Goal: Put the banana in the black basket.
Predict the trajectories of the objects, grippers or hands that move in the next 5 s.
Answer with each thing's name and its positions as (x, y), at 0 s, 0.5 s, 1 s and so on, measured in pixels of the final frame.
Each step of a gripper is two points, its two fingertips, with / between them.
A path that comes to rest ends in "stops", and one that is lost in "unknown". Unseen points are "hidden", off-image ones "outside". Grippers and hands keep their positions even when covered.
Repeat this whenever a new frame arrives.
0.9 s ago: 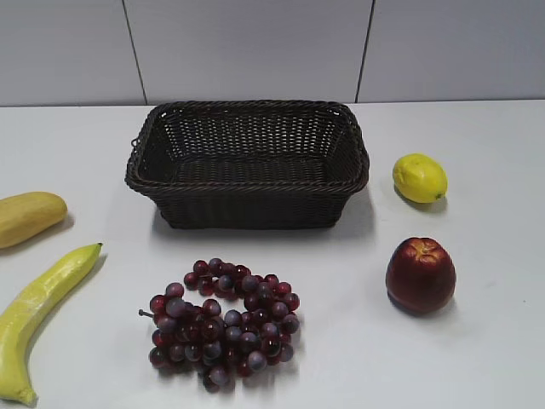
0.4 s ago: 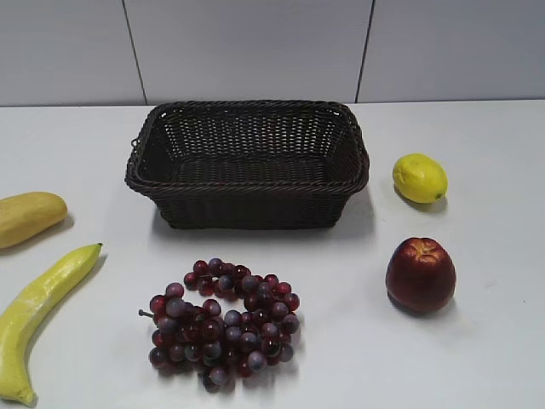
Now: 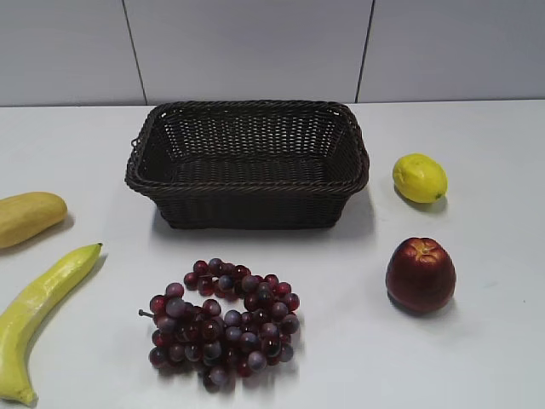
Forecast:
yellow banana: (35, 312) (35, 312) (35, 312) (35, 312) (35, 312) (34, 312) (33, 311) (32, 311) (32, 310) (40, 234) (78, 113)
robot's left gripper: outside outside outside outside outside/(34, 316) (4, 280)/(52, 295) (13, 285)/(60, 299) (19, 297)/(63, 309) (23, 310)/(58, 319) (8, 244)/(34, 262) (61, 89)/(74, 121)

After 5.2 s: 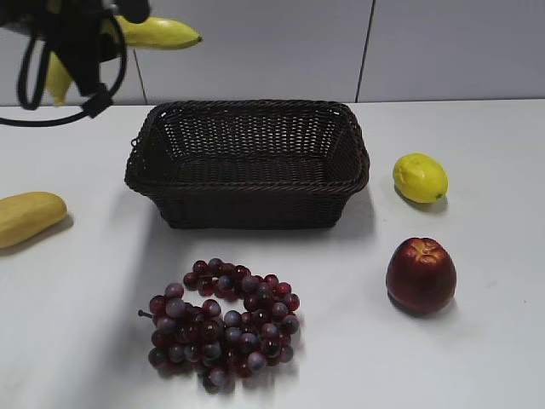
yellow banana: (111, 43) (166, 89) (222, 135) (238, 151) (242, 158) (246, 164) stops
robot's left gripper: (126, 25)/(135, 61) (236, 81)/(238, 113) (238, 86)/(244, 129) (181, 60)/(198, 104) (24, 118)/(63, 144) outside outside outside outside stops

